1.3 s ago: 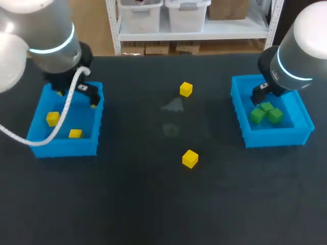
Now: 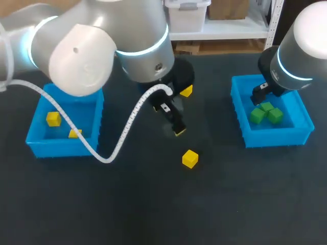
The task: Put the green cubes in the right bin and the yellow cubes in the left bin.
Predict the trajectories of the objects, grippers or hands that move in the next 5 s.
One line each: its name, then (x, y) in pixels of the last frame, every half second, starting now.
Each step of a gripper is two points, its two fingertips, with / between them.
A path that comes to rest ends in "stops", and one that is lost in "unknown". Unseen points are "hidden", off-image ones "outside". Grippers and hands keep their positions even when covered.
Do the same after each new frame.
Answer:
yellow cube: (190, 159) (190, 159) (190, 159) (189, 158) (184, 145) (154, 110) (96, 87) (64, 101) (68, 119) stops
robot's left gripper: (159, 110)/(177, 132) (172, 126)/(188, 150) (180, 133)/(196, 157) (183, 145)/(199, 169) (184, 151)/(190, 159) (157, 107)/(164, 114) (89, 79)/(99, 84) (52, 100)/(66, 104) (68, 71)/(96, 82) (116, 59)/(142, 71) (152, 64)/(175, 77)

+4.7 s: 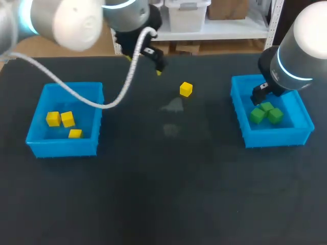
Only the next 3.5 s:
yellow cube: (186, 89) (186, 89) (186, 89) (186, 89) (186, 89) (178, 81) (154, 58) (110, 48)
robot's left gripper: (132, 60)/(157, 72) (161, 68)/(184, 81) (175, 75)/(197, 88) (176, 79)/(197, 92) (177, 85)/(192, 96) (173, 79)/(180, 83) (150, 52)/(159, 56) (90, 52)/(100, 54)

